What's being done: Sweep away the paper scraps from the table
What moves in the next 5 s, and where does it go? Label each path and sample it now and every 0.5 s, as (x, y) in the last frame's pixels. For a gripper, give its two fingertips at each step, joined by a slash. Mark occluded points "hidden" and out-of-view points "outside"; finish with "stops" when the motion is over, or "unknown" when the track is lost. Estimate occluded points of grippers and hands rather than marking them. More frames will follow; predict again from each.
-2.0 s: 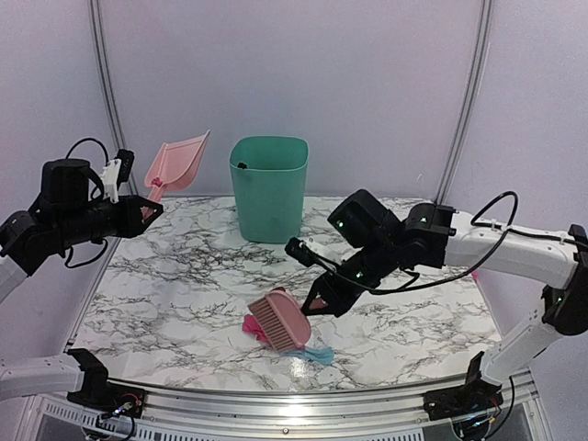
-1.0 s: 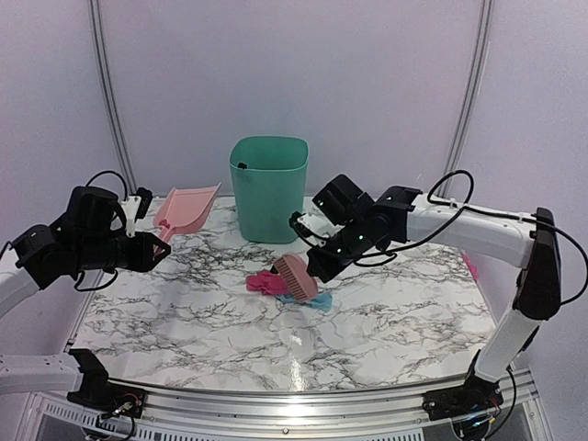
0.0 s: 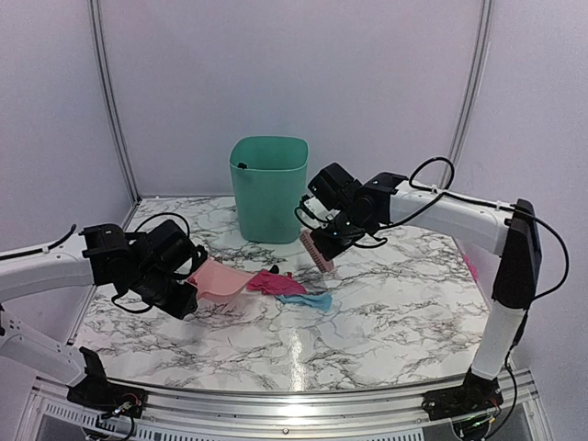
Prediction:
pink dustpan: (216, 281) (226, 295) (235, 306) (241, 301) (244, 291) (245, 283) (246, 283) (246, 299) (246, 312) (248, 314) (249, 318)
pink hand brush: (320, 250) (298, 252) (279, 257) (269, 265) (263, 254) (263, 243) (279, 226) (320, 248) (336, 316) (308, 294) (291, 283)
large pink paper scrap: (274, 283) (273, 284) (271, 288) (265, 297) (263, 288) (267, 278) (271, 276) (275, 287) (276, 295) (273, 296) (260, 299)
light blue paper scrap: (307, 300) (307, 300) (307, 301) (309, 304) (306, 307) (307, 300) (311, 299) (314, 309) (306, 314) (294, 314) (284, 312)
red paper scrap: (288, 276) (285, 276) (283, 277) hidden hidden hidden hidden hidden (278, 278) (275, 277) hidden
black paper scrap: (274, 270) (271, 271) (267, 274) (253, 282) (245, 275) hidden hidden (266, 266) stops
robot's left gripper: (187, 304)/(194, 307) (194, 319)/(200, 323) (204, 320)/(211, 325) (213, 314)/(219, 319) (215, 302)/(222, 306) (215, 296)/(222, 300) (220, 300)/(227, 304) (218, 316)/(225, 320) (215, 327)/(222, 331) (216, 331)/(223, 336) (218, 336)/(225, 340)
robot's right gripper: (324, 248)/(325, 247) (298, 250)/(299, 249) (287, 255)/(288, 255) (281, 263)/(282, 263) (276, 252)/(277, 251) (275, 235)/(276, 235) (284, 220)/(285, 219) (351, 256)/(352, 256) (346, 311)/(347, 311) (314, 289)/(316, 289) (299, 280)/(301, 279)

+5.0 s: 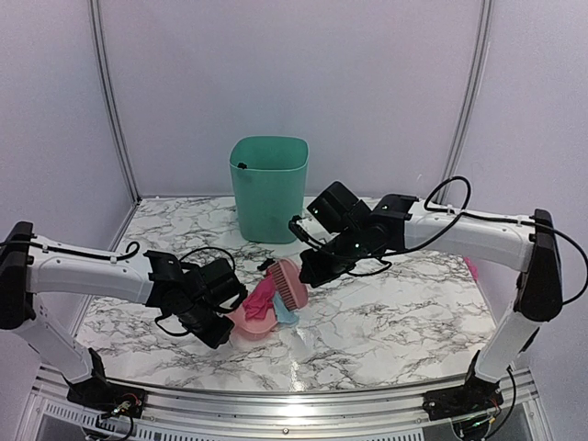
pink dustpan: (249, 318) (249, 318) (245, 316) (246, 315) (250, 318) (259, 321) (263, 318) (265, 305) (269, 269) (283, 212) (285, 165)
pink hand brush: (291, 283) (278, 293) (280, 265) (300, 250) (335, 275) (314, 286) (291, 290) (281, 281) (277, 240) (282, 184) (293, 140)
large pink paper scrap: (261, 299) (245, 305) (249, 301) (288, 296) (294, 297) (276, 300) (268, 309) (264, 301) (260, 262) (268, 207) (273, 157)
light blue paper scrap: (285, 311) (267, 314) (273, 305) (308, 313) (311, 314) (307, 313) (297, 311) (292, 301) (283, 263) hidden hidden
robot's left gripper: (218, 336)/(225, 340) (219, 334)/(225, 338) (214, 334)/(220, 338) (213, 334)/(220, 339) (215, 336)/(221, 341) (224, 338)/(229, 343) (230, 333)/(236, 338) (230, 322)/(236, 327) (234, 289)/(240, 294) (248, 231)/(255, 236) (258, 187)/(265, 189)
robot's right gripper: (301, 279)/(302, 279) (289, 289)/(290, 289) (292, 263)/(293, 262) (303, 248)/(304, 248) (337, 271)/(338, 270) (316, 283)/(317, 283) (291, 290)/(292, 289) (285, 281)/(286, 280) (287, 243)/(288, 242) (293, 179)/(294, 178) (302, 140)/(303, 140)

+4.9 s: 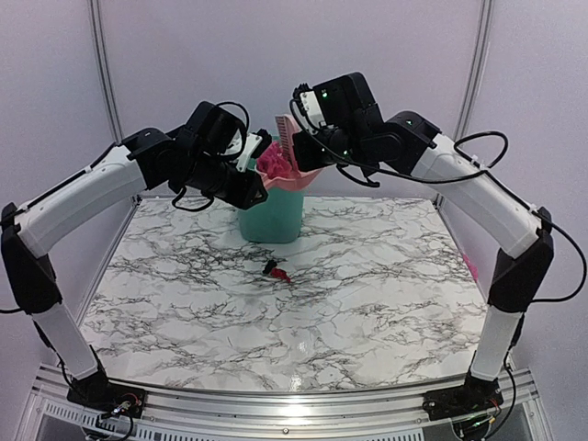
pink dustpan: (285, 168) (285, 145) (286, 145) (275, 140) (270, 135) (268, 129) (267, 124) (271, 113) (287, 111) (278, 114) (217, 202)
pink hand brush: (292, 143) (295, 114) (292, 96) (288, 103) (288, 109) (288, 115) (295, 126) (324, 115) (325, 130) (345, 150) (299, 215)
large pink paper scrap: (273, 161) (275, 132) (275, 125) (266, 124) (264, 124) (263, 121) (262, 116) (245, 152) hidden hidden hidden
robot's left gripper: (256, 194)/(263, 196) (268, 164)/(274, 164) (271, 171)/(277, 169) (263, 164)/(268, 160) (259, 157)/(263, 152) (258, 153)/(262, 147) (258, 149)/(261, 143) (262, 136)/(265, 130) (278, 140)/(280, 133) (264, 142)/(268, 138) (188, 242)/(194, 242)
robot's right gripper: (301, 148)/(302, 148) (296, 119)/(297, 119) (296, 104)/(297, 104) (294, 113)/(296, 113) (293, 117)/(295, 117) (293, 123)/(295, 122) (297, 136)/(299, 135) (331, 121)/(332, 121) (334, 138)/(335, 138) (366, 151)/(367, 151) (308, 219)/(309, 218)

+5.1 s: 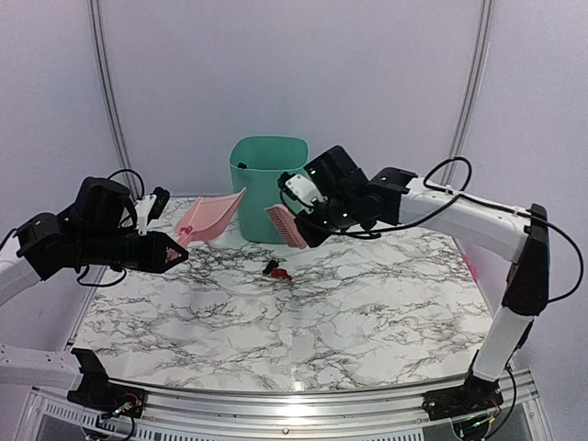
pink dustpan: (206, 219) (193, 241) (194, 257) (206, 278) (234, 293) (241, 302) (256, 300) (258, 301) (254, 304) stops
pink hand brush: (290, 226) (282, 256) (285, 268) (310, 273) (324, 268) (300, 272) (280, 272) (281, 265) (288, 242) (283, 247) (308, 217)
red paper scrap: (280, 275) (280, 275) hidden (291, 290) (291, 290) (289, 289) (273, 287) (272, 284) (289, 269) (312, 273) (314, 274)
black paper scrap: (270, 267) (270, 267) hidden (277, 289) (277, 289) (277, 289) (261, 277) (261, 275) (273, 273) (280, 274) (281, 274)
small pink paper scrap: (186, 230) (172, 251) (173, 264) (184, 280) (213, 286) hidden (264, 285) (265, 282) (259, 281) (255, 280) (254, 279)
robot's left gripper: (179, 254)/(185, 254) (168, 275)/(175, 276) (167, 288)/(174, 289) (179, 306)/(185, 309) (202, 308)/(208, 312) (204, 311)/(209, 317) (222, 306)/(226, 312) (221, 308)/(225, 314) (217, 312)/(221, 318) stops
robot's right gripper: (299, 228)/(300, 227) (287, 256)/(288, 255) (283, 278)/(284, 276) (305, 265)/(306, 264) (328, 268)/(330, 267) (303, 273)/(304, 272) (286, 272)/(288, 271) (289, 264)/(290, 263) (294, 244)/(295, 243) (289, 252)/(291, 251) (313, 224)/(314, 223)

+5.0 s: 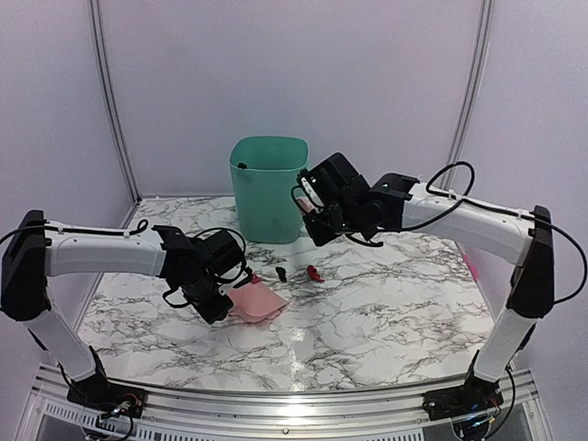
pink dustpan: (252, 301) (249, 300) (249, 300) (249, 300) (250, 297) (250, 295) (251, 276) (263, 244) (274, 212) (284, 182) (281, 153)
pink hand brush: (311, 214) (336, 257) (313, 265) (289, 268) (268, 277) (266, 277) (262, 256) (262, 216) (273, 184) (286, 151) (298, 114)
red paper scrap: (314, 274) (314, 274) (306, 274) (284, 276) (263, 285) (258, 287) (257, 270) (263, 241) (273, 212) (283, 187) hidden
black paper scrap: (281, 274) (281, 274) (280, 274) (276, 275) (252, 280) (246, 282) (245, 266) (249, 232) (260, 201) (274, 173) (266, 155)
small pink paper scrap: (254, 279) (252, 277) (251, 277) (250, 277) (250, 277) hidden (237, 264) (239, 234) (251, 203) (264, 175) (264, 152)
robot's left gripper: (216, 311)/(221, 316) (213, 308)/(218, 313) (213, 307)/(218, 312) (213, 308)/(218, 313) (215, 306)/(220, 312) (215, 305)/(220, 310) (215, 292)/(220, 298) (224, 261)/(230, 266) (236, 230)/(243, 236) (254, 205)/(261, 210) (256, 177)/(263, 178)
robot's right gripper: (317, 224)/(318, 223) (340, 255)/(341, 254) (313, 264)/(314, 263) (290, 269)/(291, 269) (271, 279)/(272, 278) (267, 279)/(268, 278) (265, 261)/(266, 260) (272, 219)/(273, 218) (281, 187)/(282, 186) (294, 159)/(296, 159) (303, 123)/(304, 122)

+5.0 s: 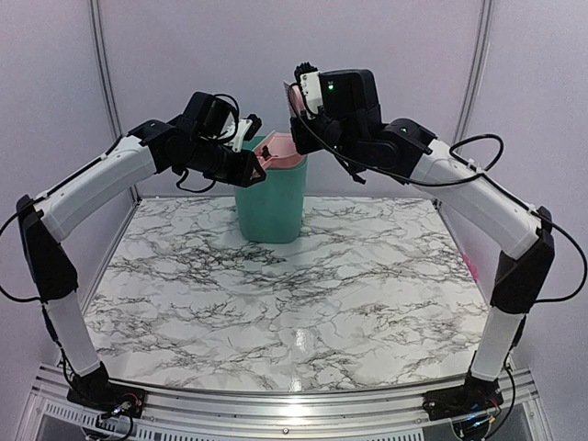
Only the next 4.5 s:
pink dustpan: (280, 151) (286, 146) (288, 145) (283, 128) (272, 106) (269, 94) (238, 122) (179, 202) (176, 263) (178, 277)
pink hand brush: (300, 110) (310, 99) (324, 83) (339, 86) (346, 88) (349, 102) (358, 149) (357, 228) (341, 267) (338, 274)
robot's left gripper: (256, 176)/(263, 177) (266, 170)/(272, 169) (267, 171)/(273, 169) (269, 158)/(274, 154) (271, 129)/(272, 122) (272, 109)/(270, 100) (239, 125)/(241, 117) (164, 239)/(171, 237) (160, 286)/(167, 286) (163, 298)/(174, 297)
robot's right gripper: (303, 121)/(304, 120) (310, 111)/(312, 111) (327, 98)/(329, 98) (342, 102)/(344, 102) (349, 101)/(351, 101) (351, 109)/(352, 109) (369, 159)/(371, 159) (360, 228)/(361, 227) (347, 270)/(351, 268) (334, 295)/(354, 282)

